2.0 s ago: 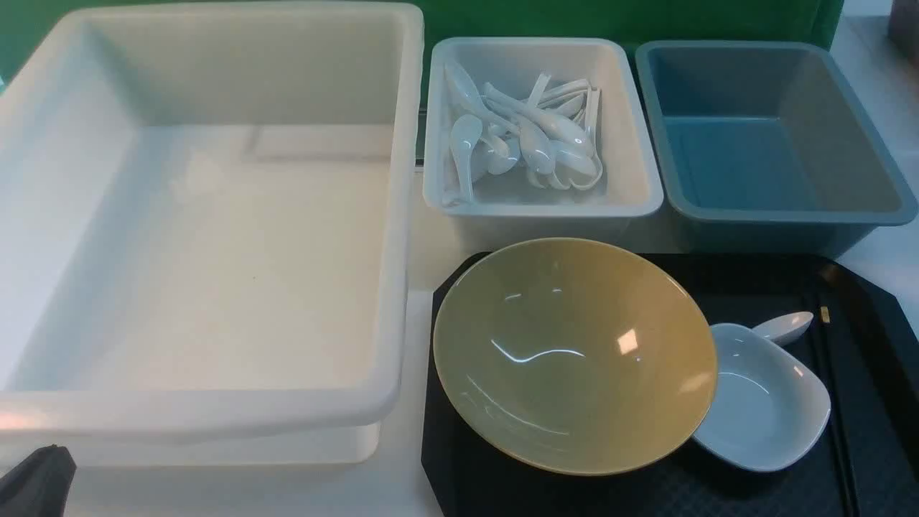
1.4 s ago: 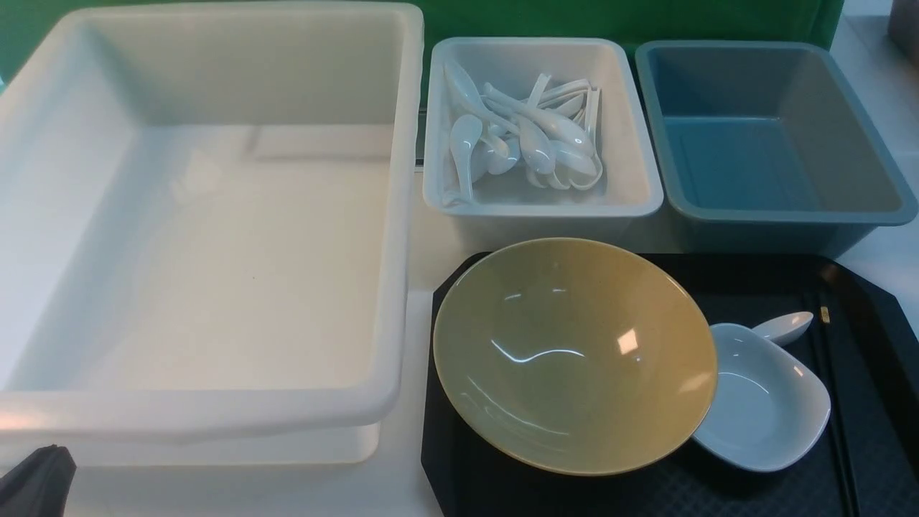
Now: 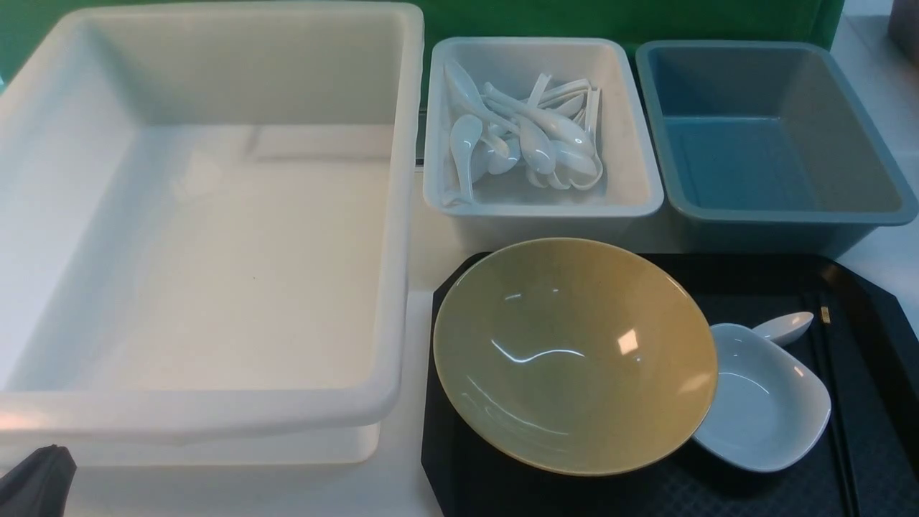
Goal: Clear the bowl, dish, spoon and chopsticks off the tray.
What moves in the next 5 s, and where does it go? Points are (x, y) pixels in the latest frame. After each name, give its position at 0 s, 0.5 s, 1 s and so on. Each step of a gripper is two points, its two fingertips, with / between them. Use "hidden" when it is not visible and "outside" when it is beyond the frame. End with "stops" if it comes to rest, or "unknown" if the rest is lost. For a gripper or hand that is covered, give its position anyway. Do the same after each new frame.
large tan bowl: (574, 356) (574, 356) (574, 356) (574, 356) (575, 357) (575, 359) (576, 360) (595, 363) stops
small white dish: (752, 396) (752, 396) (752, 396) (752, 396) (753, 397) (755, 400) (755, 401) (773, 403) stops
robot's left gripper: (56, 464)/(56, 464) (9, 412)/(9, 412) outside outside (40, 19)/(40, 19) (542, 210)/(542, 210) (622, 317)/(622, 317) (702, 387)/(703, 387) (545, 198)/(546, 199) (485, 256)/(516, 279) (507, 310)/(523, 320)
robot's right gripper: outside outside outside outside outside (903, 356)/(907, 354) (895, 356)/(899, 354) stops

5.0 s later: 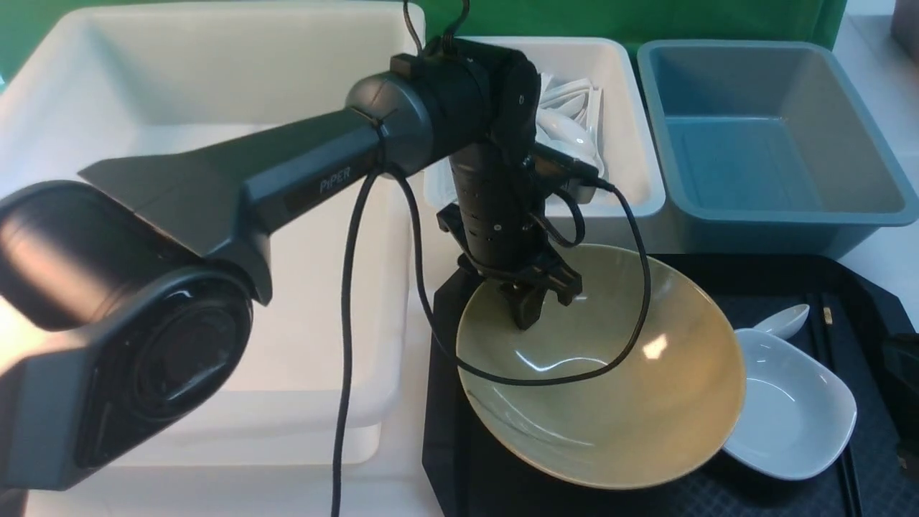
large tan bowl: (602, 366) (612, 345) (597, 226) (390, 58) (138, 225) (155, 239) (152, 249) (123, 263) (89, 279) stops
robot's left gripper: (507, 310)/(523, 320) (530, 285)/(532, 286) (555, 179)/(557, 179) outside (34, 239)/(36, 238) (49, 255)/(63, 253) (17, 187)/(65, 179) (75, 279)/(78, 278) outside (52, 78)/(56, 78) (18, 230)/(23, 231)
robot's right gripper: (894, 351)/(900, 348) (894, 351)/(900, 348) (894, 351)/(900, 348) (894, 351)/(900, 348) (894, 343)/(900, 340) (894, 342)/(900, 339) (894, 342)/(900, 339) (893, 347)/(899, 344) (891, 351)/(898, 348) (889, 384)/(907, 377) (812, 358)/(857, 337)

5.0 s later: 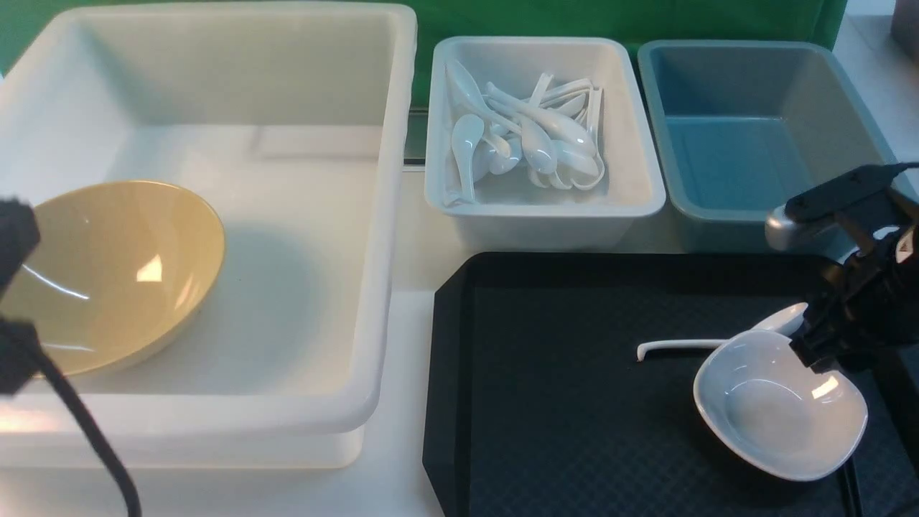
large tan bowl: (89, 279) (89, 279) (89, 279) (89, 279) (95, 280) (101, 282) (111, 283) (119, 284) stops
small white dish: (781, 405) (777, 399) (793, 368) (678, 89) (467, 189) (300, 276) (304, 311) (307, 339) stops
large white plastic tub: (192, 230) (192, 230) (192, 230) (192, 230) (198, 230) (204, 230) (210, 231) stops
robot's left gripper: (18, 230)/(23, 231) (39, 376)/(44, 376) (36, 366)/(41, 367) (38, 365)/(43, 365) (25, 362)/(30, 362) (13, 360)/(18, 360) (13, 360)/(18, 360) (12, 360)/(17, 360) (22, 360)/(26, 360) (92, 381)/(96, 382) (205, 410)/(208, 412)
robot's right gripper: (812, 358)/(857, 337) (794, 388)/(826, 372) (842, 328)/(851, 324) (729, 52)/(737, 49) (321, 167)/(325, 160) (340, 228)/(343, 221) (331, 284)/(336, 270) (303, 228)/(335, 182) (681, 63)/(730, 21) (712, 386)/(747, 353) (666, 373)/(690, 335)

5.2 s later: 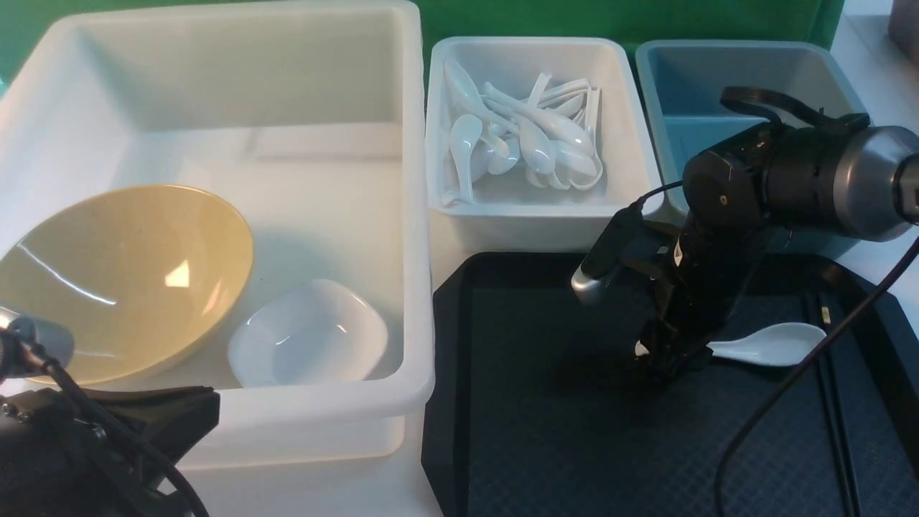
white soup spoon: (737, 348) (715, 317) (565, 95) (518, 161) stops
pair of black chopsticks: (834, 408) (834, 408) (834, 408) (834, 408) (834, 408) (837, 410) (845, 406) (857, 379) (830, 218) (760, 107) (738, 166)
robot's left gripper: (208, 405)/(211, 407) (207, 403)/(210, 404) (199, 385)/(203, 387) (201, 386)/(204, 388) (197, 376)/(200, 377) (198, 377)/(201, 379) (200, 382)/(204, 383) (201, 382)/(204, 383) (194, 369)/(197, 370) (194, 368)/(197, 370) (189, 360)/(192, 361)
robot's right gripper: (666, 368)/(684, 336) (650, 296)/(659, 284) (521, 2)/outside (573, 54)/(623, 39) (789, 334)/(853, 320) (800, 363)/(862, 363) (804, 360)/(818, 360) (835, 325)/(851, 325) (839, 39)/(856, 37) (720, 88)/(732, 87) (774, 14)/(792, 10)

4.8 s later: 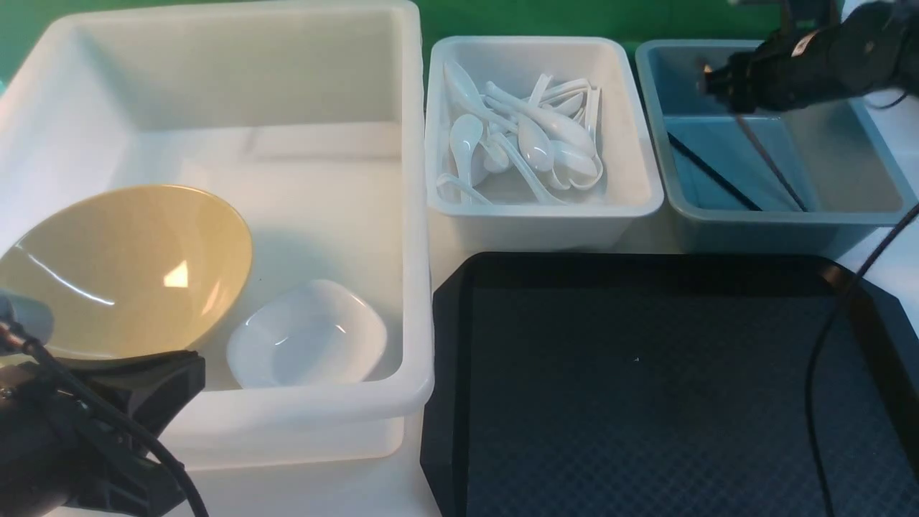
pair of black chopsticks: (744, 161) (729, 174) stops
robot's left gripper: (193, 368)/(197, 369) (187, 358)/(191, 360) (187, 358)/(191, 360) (187, 358)/(191, 360) (188, 359)/(191, 360) (190, 362)/(194, 364) (193, 366)/(196, 367) (176, 406)/(180, 407) outside (57, 473)/(61, 473) (59, 471)/(63, 471)
robot's right gripper: (720, 85)/(749, 84) outside outside outside outside outside stops

